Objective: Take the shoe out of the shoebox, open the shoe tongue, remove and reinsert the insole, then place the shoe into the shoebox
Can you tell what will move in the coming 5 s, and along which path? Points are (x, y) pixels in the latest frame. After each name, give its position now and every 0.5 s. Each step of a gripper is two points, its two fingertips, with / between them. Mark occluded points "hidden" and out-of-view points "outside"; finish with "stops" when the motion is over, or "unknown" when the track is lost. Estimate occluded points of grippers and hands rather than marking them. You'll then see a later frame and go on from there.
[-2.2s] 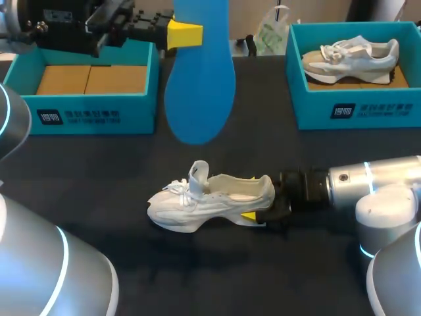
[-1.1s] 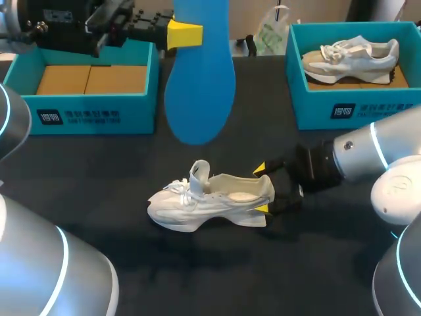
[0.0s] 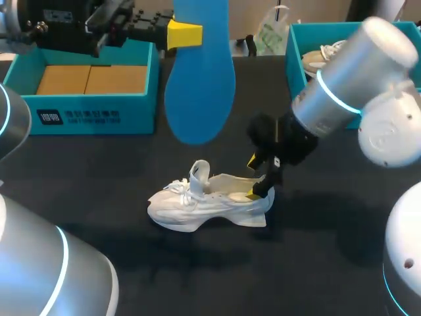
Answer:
white sneaker: (210, 202) (210, 202) (210, 202) (210, 202) (210, 202) (210, 202) (208, 197) (205, 190) (205, 188) (207, 188) (213, 188)
robot's right gripper: (249, 198)/(251, 171) (247, 198)/(249, 169) (248, 198)/(250, 170) (240, 188)/(241, 159) (233, 189)/(233, 163) (228, 195)/(229, 173) (226, 191)/(226, 187) (223, 184)/(223, 183) (221, 182)/(222, 181) (227, 187)/(227, 187) (230, 192)/(231, 192)

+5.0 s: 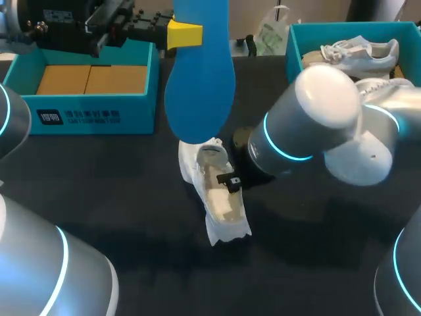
white sneaker: (213, 188) (219, 188) (222, 191) stops
black and blue insole: (201, 63) (201, 63) (201, 63) (201, 63) (201, 63) (201, 63) (201, 63) (201, 63) (201, 63) (199, 57) (195, 44)
robot's left gripper: (201, 34)/(201, 36) (201, 34)/(201, 36) (201, 35)/(201, 36) (201, 34)/(201, 36) (201, 35)/(201, 36) (201, 35)/(201, 36) (201, 34)/(201, 36) (201, 35)/(201, 36) (201, 34)/(201, 36) (200, 31)/(200, 32) (193, 36)/(192, 38)
robot's right gripper: (230, 192)/(231, 192) (235, 195)/(236, 195) (236, 200)/(237, 200) (234, 202)/(238, 202) (221, 186)/(249, 186) (232, 174)/(262, 175) (241, 140)/(264, 146) (243, 113)/(260, 128) (244, 94)/(258, 115) (247, 94)/(254, 119) (247, 95)/(253, 121)

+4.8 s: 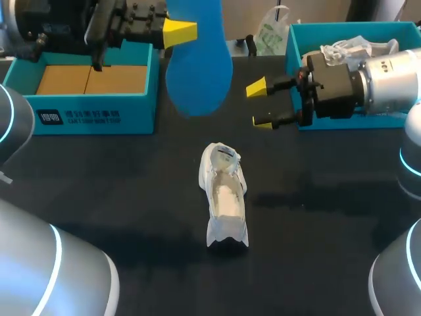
black and blue insole: (197, 48) (192, 37) (193, 47) (193, 56) (193, 65) (189, 80) (191, 83) (197, 97) (204, 116) (207, 121) (210, 125)
robot's left gripper: (196, 29)/(195, 32) (194, 38)/(193, 40) (193, 50)/(193, 53) (192, 65)/(192, 67) (195, 74)/(194, 76) (189, 88)/(188, 89) (191, 86)/(191, 88) (199, 106)/(199, 107) (208, 125)/(207, 126) (209, 127)/(208, 128) (211, 134)/(211, 135)
robot's right gripper: (247, 95)/(253, 121) (248, 92)/(253, 118) (253, 84)/(253, 113) (253, 84)/(253, 112) (253, 84)/(253, 112) (253, 84)/(252, 112) (253, 83)/(253, 112) (253, 83)/(253, 112) (247, 91)/(246, 119) (237, 94)/(238, 122) (218, 100)/(219, 128)

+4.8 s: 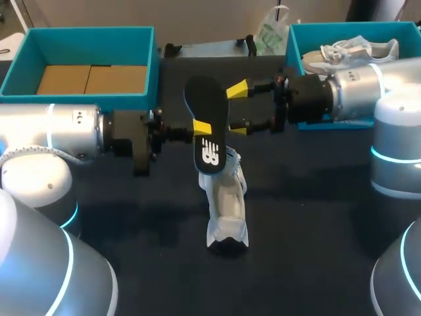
black and blue insole: (209, 123) (211, 128) (212, 129) (213, 130) (213, 130) (213, 128) (214, 126) (214, 126) (214, 126) (214, 130) (214, 133)
robot's left gripper: (210, 132)/(210, 133) (214, 136)/(214, 137) (216, 136)/(216, 137) (216, 137)/(216, 137) (216, 136)/(216, 137) (216, 136)/(216, 137) (216, 136)/(216, 137) (216, 136)/(216, 137) (216, 136)/(216, 137) (208, 125)/(204, 140) (186, 109)/(171, 135)
robot's right gripper: (226, 97)/(228, 126) (212, 105)/(213, 133) (211, 108)/(213, 135) (213, 112)/(215, 127) (214, 118)/(216, 128) (214, 116)/(216, 124) (215, 119)/(216, 122) (214, 118)/(215, 122) (214, 119)/(215, 120) (215, 123)/(216, 124) (215, 128)/(215, 129)

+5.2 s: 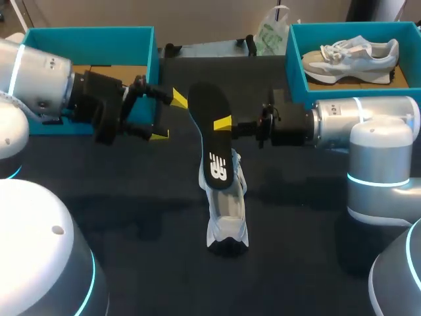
robot's left gripper: (185, 107)/(169, 133) (184, 71)/(159, 98) (200, 66)/(166, 88) (224, 63)/(185, 77) (234, 69)/(192, 74) (230, 61)/(189, 69) (207, 66)/(170, 84) (185, 72)/(157, 96) (174, 88)/(160, 117) (178, 93)/(179, 124) (184, 100)/(185, 130)

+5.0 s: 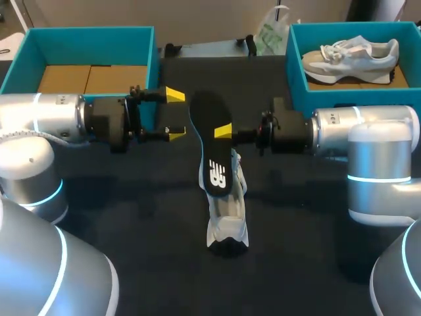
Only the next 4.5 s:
black and blue insole: (214, 142) (214, 142) (214, 142) (214, 142) (214, 142) (214, 142) (214, 144) (203, 151) (199, 162) (196, 171)
robot's left gripper: (184, 100)/(185, 130) (202, 107)/(201, 129) (210, 116)/(208, 128) (213, 121)/(212, 130) (215, 121)/(214, 128) (216, 123)/(216, 126) (217, 124)/(216, 125) (208, 131)/(208, 133) (205, 144)/(205, 146) (206, 151)/(205, 153)
robot's right gripper: (215, 135)/(215, 136) (215, 135)/(215, 136) (215, 135)/(215, 136) (215, 135)/(215, 136) (215, 135)/(215, 136) (215, 135)/(215, 136) (215, 133)/(216, 137) (233, 132)/(237, 142) (240, 135)/(247, 141) (246, 143)/(254, 135)

